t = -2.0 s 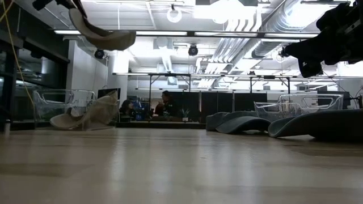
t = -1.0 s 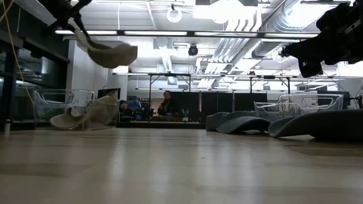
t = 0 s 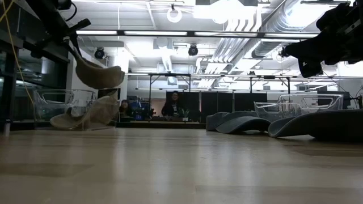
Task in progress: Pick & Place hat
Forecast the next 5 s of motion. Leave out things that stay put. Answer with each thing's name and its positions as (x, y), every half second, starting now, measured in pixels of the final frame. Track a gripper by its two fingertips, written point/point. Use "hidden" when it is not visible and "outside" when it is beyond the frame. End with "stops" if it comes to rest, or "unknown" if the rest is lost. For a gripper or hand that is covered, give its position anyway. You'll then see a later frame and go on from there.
beige cap: (99, 74) (98, 76) (97, 69) (103, 58) (110, 62) (117, 79) (117, 89) (113, 90) (107, 91) (92, 88) (94, 97)
robot's left gripper: (81, 57)/(81, 57) (81, 58)/(81, 58) (77, 53)/(77, 53) (81, 42)/(81, 42) (101, 45)/(101, 45) (116, 69)/(116, 69) (105, 70)/(105, 70) (100, 75)/(100, 75) (92, 74)/(92, 74) (84, 66)/(84, 66) (83, 81)/(83, 81)

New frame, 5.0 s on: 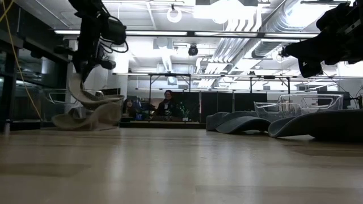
beige cap: (94, 97) (93, 100) (92, 103) (91, 106) (90, 107) (90, 107) stops
clear plastic bin: (81, 110) (84, 110) (87, 110) (90, 110) stops
robot's left gripper: (83, 81)/(83, 81) (83, 88)/(83, 88) (85, 92)/(85, 92) (84, 93)/(86, 94) (81, 89)/(91, 94) (84, 80)/(91, 83) (89, 79)/(89, 79) (83, 83)/(83, 83) (87, 84)/(88, 84) (81, 86)/(81, 86) (81, 93)/(81, 93)

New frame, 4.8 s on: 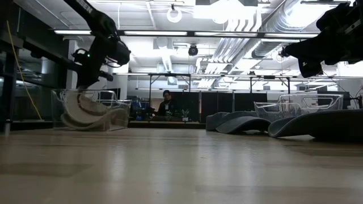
robot's left gripper: (79, 90)/(79, 90) (86, 98)/(86, 98) (86, 86)/(86, 86) (108, 64)/(108, 64) (130, 41)/(130, 41) (141, 17)/(141, 17) (131, 16)/(131, 16) (98, 23)/(98, 23) (89, 30)/(89, 30) (86, 50)/(86, 50) (88, 56)/(88, 56)

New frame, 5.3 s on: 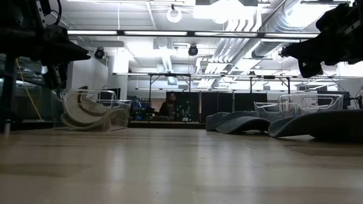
robot's right gripper: (285, 49)/(285, 49) (285, 49)/(284, 49) (283, 47)/(282, 47) (283, 44)/(283, 49) (267, 36)/(269, 43) (268, 47)/(270, 53) (300, 55)/(303, 64) (354, 55)/(358, 67) (353, 72)/(358, 81) (352, 83)/outside outside

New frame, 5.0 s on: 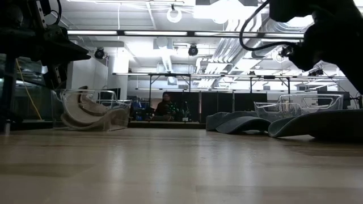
dark grey cap: (329, 125) (329, 125) (329, 125) (329, 125) (329, 125) (329, 125) (317, 119) (304, 113) (288, 96) (271, 83) (256, 66)
robot's right gripper: outside (355, 86)/(357, 93) (359, 101)/(357, 103) outside/(361, 112) (356, 129)/(354, 122) (353, 128)/(353, 123) (351, 130)/(352, 128) (315, 113)/(315, 113) (294, 77)/(295, 77) (280, 60)/(280, 61) (267, 46)/(267, 47)

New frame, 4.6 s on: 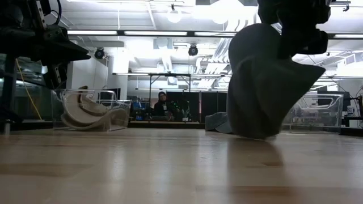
dark grey cap: (268, 81) (253, 63) (267, 49) (288, 57) (286, 68) (287, 77) (292, 86) (297, 95) (302, 89) (297, 79) (298, 82)
robot's right gripper: (278, 59)/(278, 60) (265, 43)/(266, 44) (273, 39)/(273, 40) (296, 51)/(296, 51) (291, 62)/(291, 61) (298, 72)/(298, 71) (305, 88)/(305, 88) (305, 92)/(305, 91) (305, 77)/(305, 77) (299, 68)/(299, 68) (300, 69)/(301, 69)

